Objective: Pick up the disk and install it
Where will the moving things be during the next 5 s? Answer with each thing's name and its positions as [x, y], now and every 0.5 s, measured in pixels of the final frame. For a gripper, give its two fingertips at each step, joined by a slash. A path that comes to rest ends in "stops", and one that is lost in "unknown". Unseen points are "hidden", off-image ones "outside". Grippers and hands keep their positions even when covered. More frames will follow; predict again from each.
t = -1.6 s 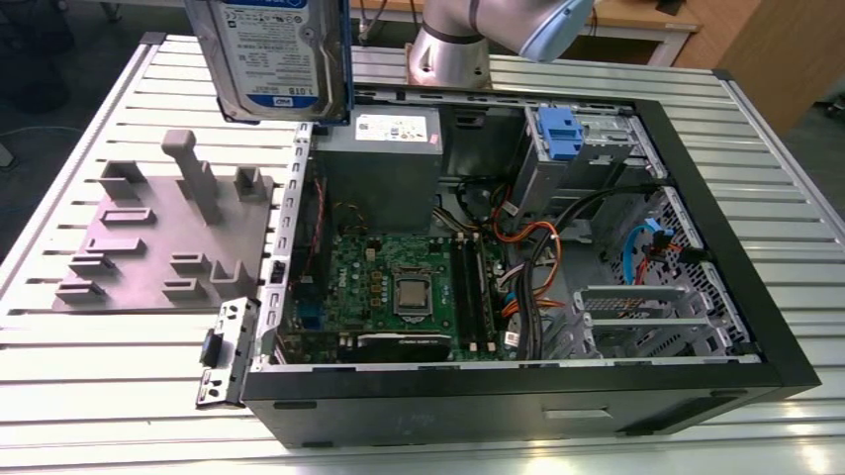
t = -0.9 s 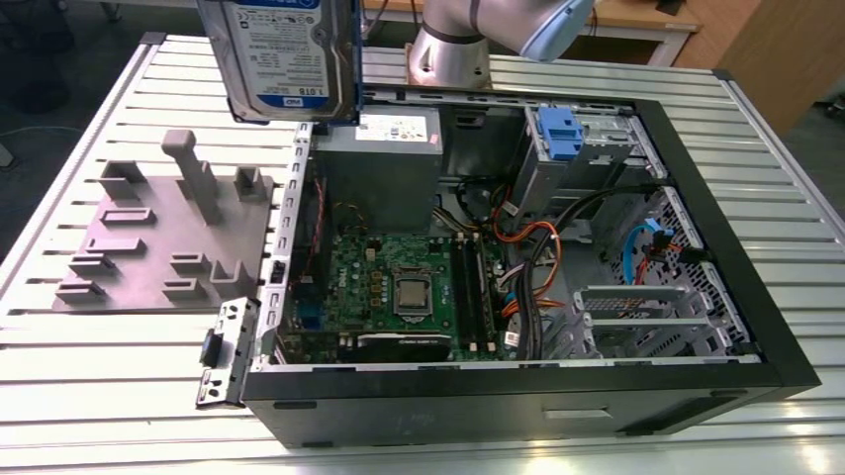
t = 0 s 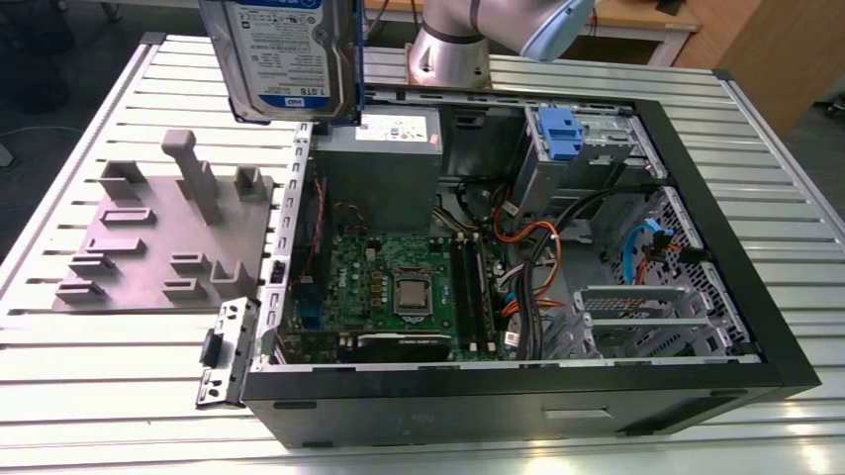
hard disk in blue caddy: [284, 40] [282, 43] [284, 46] [290, 49] [297, 52] [304, 55] [314, 56] [326, 57] [337, 58] [350, 58] [363, 58]
gripper: outside outside outside/[218, 1] outside/[232, 3] outside/[237, 7] outside/[238, 12] outside/[254, 13] outside/[266, 14] outside/[278, 15] outside/[292, 16] outside/[307, 17]

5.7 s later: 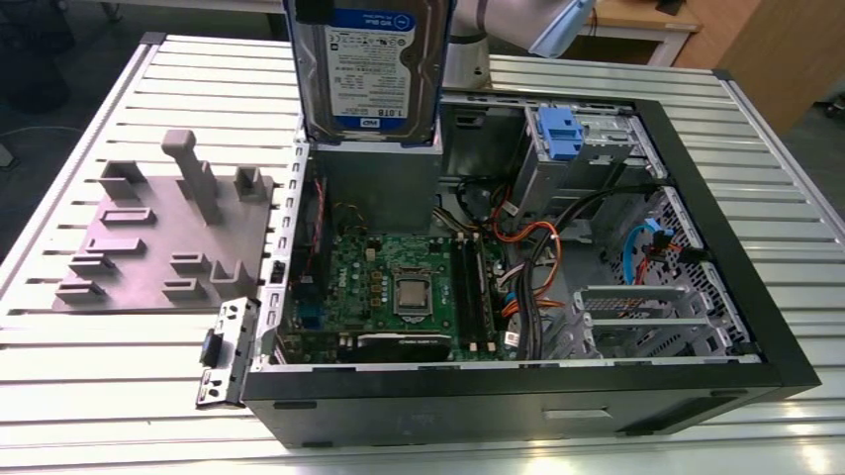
hard disk in blue caddy: [368, 58] [373, 59] [377, 59] [383, 59] [391, 59] [395, 59] [399, 59] [400, 59] stops
gripper: outside/[313, 17] outside/[315, 17] outside/[321, 18] outside/[330, 18] outside/[337, 19] outside/[342, 19] outside/[345, 19] stops

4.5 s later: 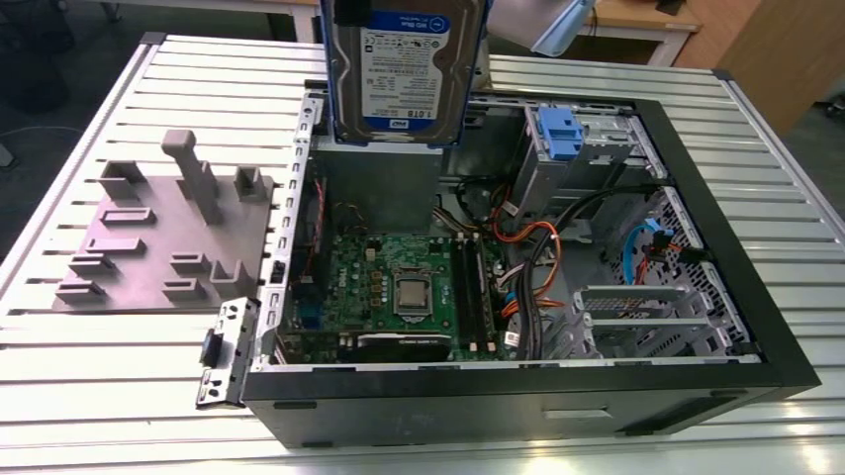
hard disk in blue caddy: [403, 59] [406, 59] [410, 59] [417, 59] [425, 60] [432, 61] [437, 61] [440, 61] [442, 61] [447, 61] [454, 61]
gripper: outside/[350, 20] outside/[350, 20] outside/[355, 20] outside/[363, 21] [375, 0]/[374, 21] [383, 1]/[382, 22] [389, 1]/[389, 22] [393, 1]/[393, 22] [393, 1]/[393, 23] [394, 1]/[394, 23] [401, 2]/[402, 23]

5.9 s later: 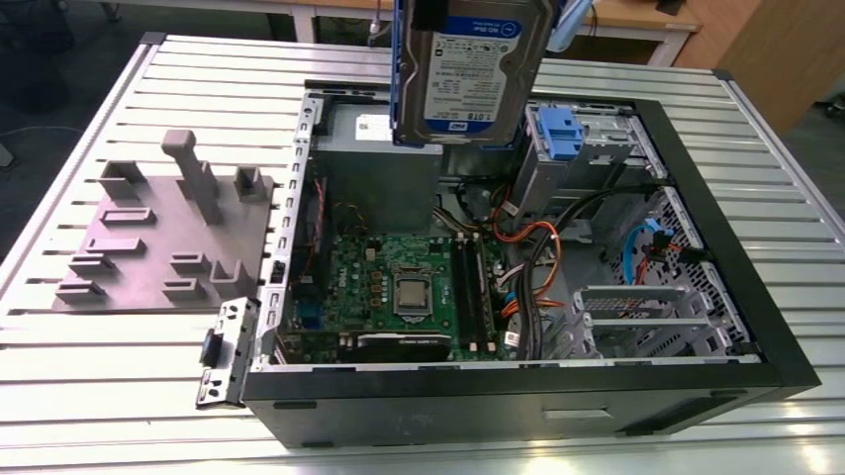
hard disk in blue caddy: [467, 62] [471, 64] [473, 65] [474, 66] [474, 66] [474, 66] [475, 70] [476, 73] [478, 77] [479, 80] [482, 83]
gripper: [422, 4]/[423, 25] [423, 4]/[424, 24] [427, 7]/[429, 28] [427, 7]/[429, 29] [427, 8]/[429, 30] [427, 8]/[429, 30] [427, 8]/[429, 30] [427, 9]/[429, 31] [428, 17]/[430, 39] [428, 23]/[430, 46] [435, 25]/[438, 48]

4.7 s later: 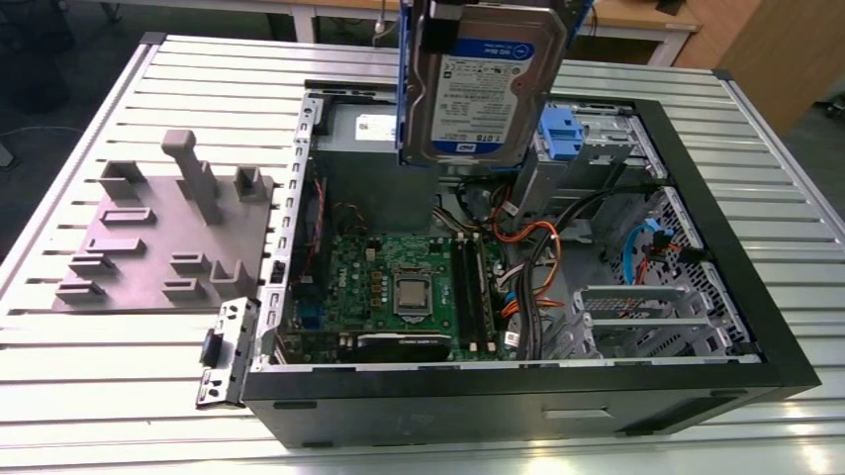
hard disk in blue caddy: [479, 82] [484, 84] [489, 85] [494, 87] [498, 90] [503, 93] [507, 96] [512, 97] stops
gripper: [430, 24]/[432, 47] [440, 26]/[442, 49] [450, 30]/[453, 53] [450, 30]/[453, 53] [450, 34]/[453, 58] [451, 39]/[454, 63] [461, 41]/[464, 65] [467, 42]/[471, 66] stops

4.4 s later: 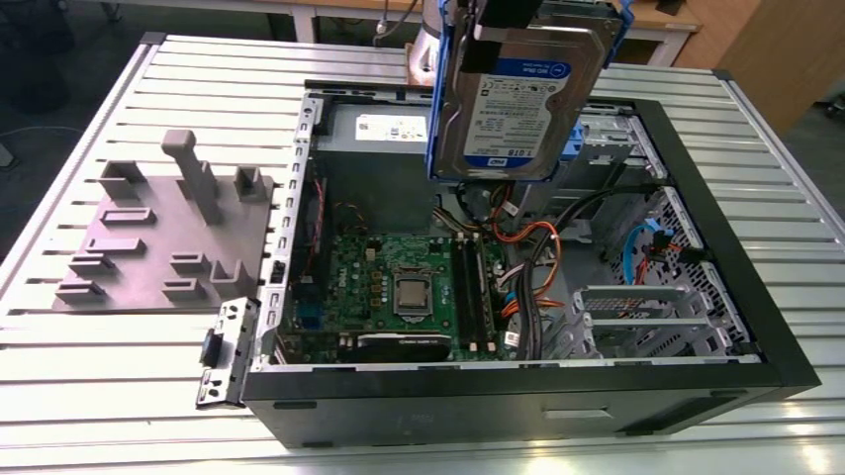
hard disk in blue caddy: [514, 98] [514, 101] [518, 104] [524, 106] [531, 108] [535, 113] [539, 118] [545, 121] [549, 125] [551, 129] [553, 134]
gripper: [467, 42]/[472, 66] [468, 44]/[472, 69] [469, 48]/[473, 73] [480, 50]/[485, 74] [489, 53]/[494, 77] [490, 60]/[495, 85] [491, 65]/[497, 91] [500, 67]/[506, 93] [506, 70]/[513, 96] [508, 77]/[515, 104] [509, 84]/[516, 111]

